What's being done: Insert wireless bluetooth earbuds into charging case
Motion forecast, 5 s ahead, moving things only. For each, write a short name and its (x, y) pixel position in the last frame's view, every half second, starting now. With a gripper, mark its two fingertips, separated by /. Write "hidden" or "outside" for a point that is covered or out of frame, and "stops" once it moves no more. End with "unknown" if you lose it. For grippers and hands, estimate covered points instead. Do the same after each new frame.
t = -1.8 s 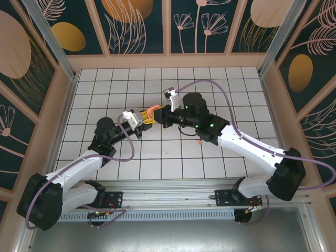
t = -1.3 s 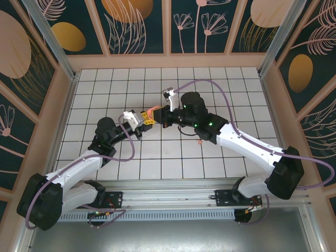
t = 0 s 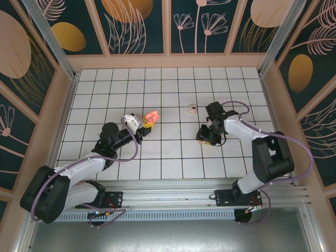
pink earbud: (200, 142) (198, 142) (197, 141) hidden (197, 142) (190, 133) (190, 133) (190, 133) hidden hidden hidden
robot's right gripper: (197, 139)/(203, 141) (193, 139)/(199, 141) (188, 136)/(194, 138) (187, 144)/(193, 146) (191, 141)/(197, 142) (186, 131)/(192, 132) (188, 130)/(194, 132) (188, 130)/(192, 131) (189, 131)/(192, 132) (191, 134)/(194, 134) (190, 149)/(192, 148)

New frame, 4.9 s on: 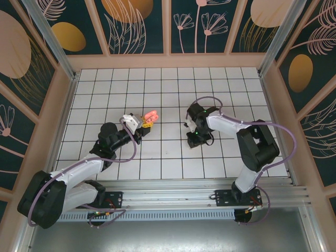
pink charging case: (151, 117) (151, 117) (151, 117) (151, 117) (151, 117) (151, 117) (152, 118) (158, 120) (161, 119) stops
pink earbud: hidden hidden (191, 150) (191, 149) (190, 149) (190, 148) (190, 147) hidden (170, 119) (166, 119) (164, 119)
pink earbud: (150, 119) (150, 119) (150, 120) (150, 120) (150, 120) (150, 120) (151, 121) (156, 123) (158, 122) stops
robot's left gripper: (150, 119)/(152, 121) (149, 119)/(152, 122) (149, 119)/(151, 122) (150, 119)/(152, 122) (150, 119)/(152, 122) (150, 119)/(152, 122) (150, 120)/(152, 123) (157, 123)/(159, 125) (160, 122)/(161, 124) stops
robot's right gripper: (190, 145)/(193, 144) (189, 148)/(193, 146) (191, 141)/(196, 143) (188, 145)/(193, 147) (188, 147)/(192, 148) (188, 147)/(191, 149) (190, 142)/(192, 142) (178, 118)/(180, 117) (170, 115)/(172, 114) (166, 115)/(168, 114) (165, 114)/(167, 113)

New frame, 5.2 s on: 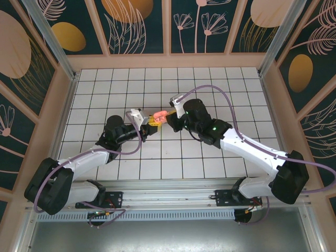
robot's right gripper: (166, 115)/(168, 113) (165, 115)/(168, 113) (162, 117)/(167, 113) (161, 118)/(167, 112) (164, 112)/(171, 105) (172, 105)/(174, 104) (167, 111)/(169, 110) (166, 113)/(167, 112) (164, 114)/(166, 113) (162, 115)/(164, 114) (165, 112)/(168, 110)

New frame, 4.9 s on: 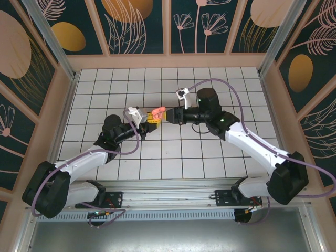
pink charging case: (159, 113) (162, 115) (162, 115) (163, 115) (167, 110) (173, 114) (174, 118) (171, 115) stops
robot's left gripper: (158, 115)/(160, 118) (162, 117)/(163, 120) (162, 116)/(164, 119) (162, 116)/(163, 118) (166, 111)/(167, 111) (172, 116)/(174, 115) (172, 118)/(174, 117) (170, 116)/(172, 115) (163, 116)/(169, 114) (139, 105)/(149, 103) (93, 114)/(110, 106)
robot's right gripper: (162, 114)/(165, 112) (169, 109)/(173, 105) (163, 112)/(166, 108) (168, 112)/(170, 107) (195, 109)/(201, 112) (195, 110)/(201, 113) (195, 113)/(201, 116) (194, 114)/(200, 117) (195, 113)/(200, 116) (201, 111)/(210, 115) (219, 108)/(236, 113)

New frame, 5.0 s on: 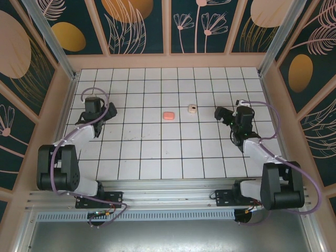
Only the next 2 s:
robot's left gripper: (93, 114)/(109, 106) (82, 128)/(99, 119) (80, 120)/(97, 112) (84, 119)/(102, 113) (90, 114)/(108, 111)
robot's right gripper: (219, 108)/(236, 112) (228, 110)/(246, 114) (230, 110)/(247, 113) (225, 113)/(243, 114) (225, 114)/(243, 114)

